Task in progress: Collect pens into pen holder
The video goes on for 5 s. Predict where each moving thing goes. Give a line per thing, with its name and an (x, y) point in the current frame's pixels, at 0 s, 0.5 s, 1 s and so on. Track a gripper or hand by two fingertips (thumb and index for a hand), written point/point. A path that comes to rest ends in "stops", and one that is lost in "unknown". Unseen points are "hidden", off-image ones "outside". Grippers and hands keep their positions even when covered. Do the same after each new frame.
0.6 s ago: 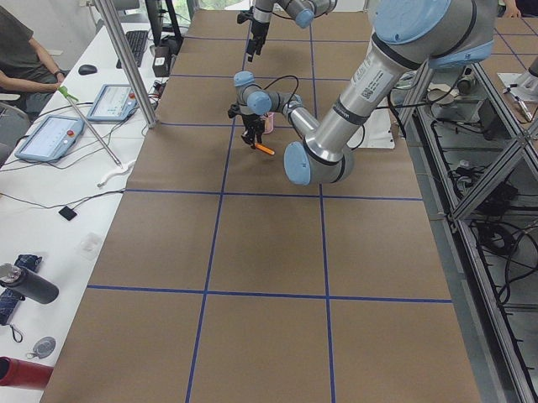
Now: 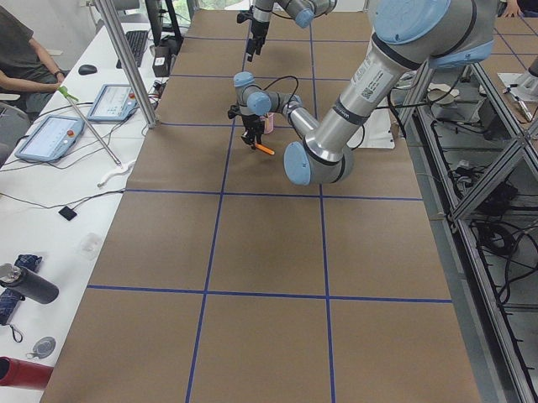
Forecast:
orange highlighter pen: (262, 149) (260, 136) (257, 123) (255, 111) (247, 102) (241, 95) (251, 93) (260, 96) (262, 102) (262, 109) (263, 116)
robot's left gripper: (254, 150)/(260, 145) (256, 148)/(258, 146) (254, 127)/(256, 125) (249, 109)/(252, 106) (238, 97)/(241, 95) (236, 90)/(239, 89) (247, 89)/(249, 87) (257, 91)/(260, 89) (259, 94)/(263, 91) (256, 97)/(268, 88) (251, 114)/(265, 104)
robot's right gripper: (251, 64)/(258, 57) (249, 62)/(257, 56) (247, 59)/(255, 53) (246, 57)/(254, 51) (245, 56)/(253, 50) (244, 56)/(252, 50) (244, 56)/(252, 50) (244, 57)/(252, 51) (244, 57)/(252, 51) (244, 56)/(252, 50) (242, 49)/(249, 43)

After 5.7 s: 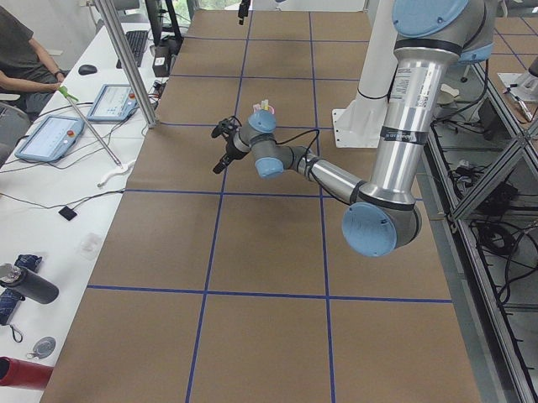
hand on the left: (62, 84)/(66, 88) (62, 84)/(66, 88) (62, 84)/(66, 88) (62, 84)/(66, 88) (62, 84)/(66, 88) (62, 84)/(66, 88) (62, 84)/(66, 88) (59, 82)/(63, 86) (52, 76)/(57, 81) (45, 80)/(51, 85) (37, 93)/(43, 98)
hand on the right: (59, 81)/(62, 83) (59, 81)/(62, 83) (59, 81)/(62, 83) (59, 81)/(62, 83) (59, 81)/(62, 83) (59, 81)/(62, 83) (59, 81)/(62, 83) (60, 77)/(64, 80) (64, 71)/(69, 72) (67, 66)/(73, 67) (70, 64)/(75, 64)
robot's left gripper: (216, 170)/(229, 157) (208, 200)/(217, 181) (204, 229)/(215, 206) (217, 266)/(221, 236) (215, 290)/(222, 260) (221, 299)/(228, 268) (220, 299)/(227, 268) (218, 300)/(223, 270) (218, 294)/(223, 264) (214, 290)/(222, 261) (215, 296)/(224, 267)
robot's right gripper: (242, 28)/(247, 20) (244, 16)/(247, 9) (249, 11)/(251, 4) (252, 10)/(254, 3) (253, 10)/(255, 4) (254, 9)/(256, 3) (257, 9)/(258, 3) (258, 10)/(259, 3) (258, 11)/(260, 5) stops

